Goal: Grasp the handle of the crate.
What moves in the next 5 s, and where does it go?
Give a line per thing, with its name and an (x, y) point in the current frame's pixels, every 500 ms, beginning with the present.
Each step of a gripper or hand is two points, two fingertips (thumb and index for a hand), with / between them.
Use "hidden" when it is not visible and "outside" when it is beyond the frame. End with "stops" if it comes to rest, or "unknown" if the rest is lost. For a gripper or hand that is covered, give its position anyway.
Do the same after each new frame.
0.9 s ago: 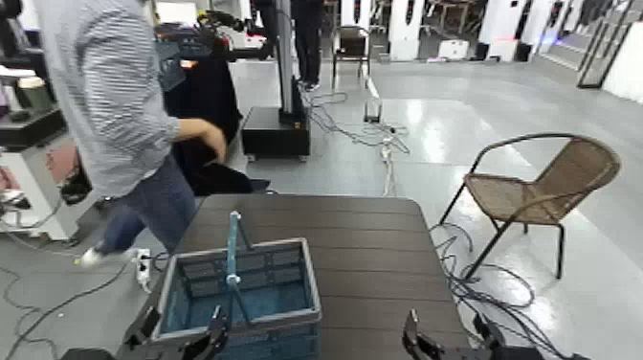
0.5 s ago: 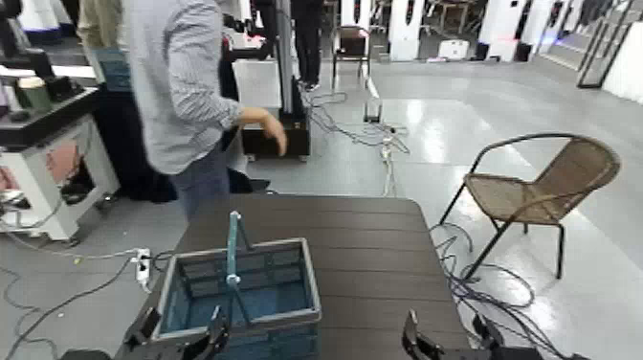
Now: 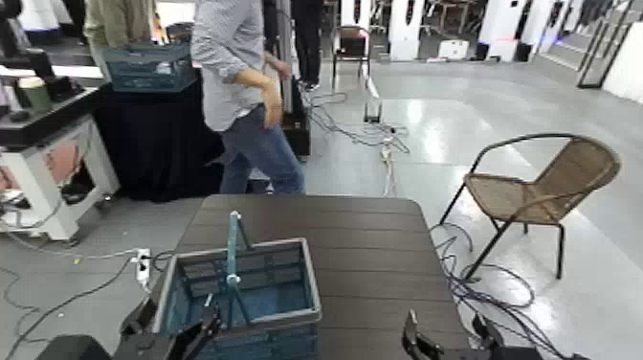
blue crate with grey rim and handle: (239, 299) (239, 299) (239, 299) (239, 299) (239, 299) (238, 299) (237, 299) (236, 299) (237, 300) (251, 304) (272, 316)
blue crate with white label: (150, 67) (161, 68) (167, 69) (169, 69) (169, 69) (163, 70) stops
human hand on the left: (275, 120)/(268, 129) (364, 121)/(358, 129) (283, 109)/(277, 115) (294, 102)/(289, 110) (280, 115)/(278, 122) outside outside outside outside outside outside
human hand on the right: (290, 72)/(285, 80) outside (424, 109)/(426, 116) (370, 134)/(374, 142) (293, 148)/(300, 153) (278, 162)/(287, 168) (263, 176)/(274, 184) (255, 181)/(268, 189) (253, 179)/(265, 187) (249, 180)/(261, 188) (247, 178)/(259, 186)
robot's left gripper: (153, 307)/(213, 303) (160, 290)/(206, 281) (170, 269)/(199, 256) (188, 260)/(206, 243) (201, 255)/(215, 234) (222, 258)/(234, 235) (238, 253)/(245, 240) (242, 244)/(242, 243) (248, 246)/(248, 245) (265, 243)/(265, 242) (288, 255)/(288, 255)
robot's right gripper: (413, 324)/(478, 324) (411, 326)/(476, 326) (408, 325)/(473, 325) (406, 324)/(470, 324) (403, 322)/(467, 322) (401, 321)/(465, 321) (400, 320)/(463, 320) (400, 321)/(462, 320) (401, 321)/(464, 321) stops

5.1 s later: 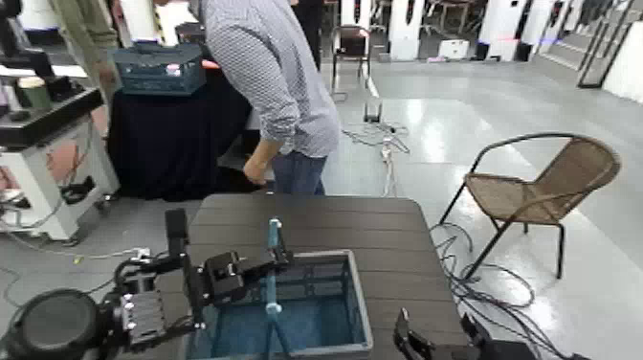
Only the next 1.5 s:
blue crate with grey rim and handle: (276, 319) (292, 341) (308, 347) (318, 350)
human hand on the right: (247, 177)/(258, 185) (273, 155)/(281, 163) (319, 157)/(325, 165) (347, 159)/(352, 166)
robot's left gripper: (292, 259)/(292, 258) (316, 281)/(316, 280) (342, 288)/(342, 287) (347, 291)/(347, 290)

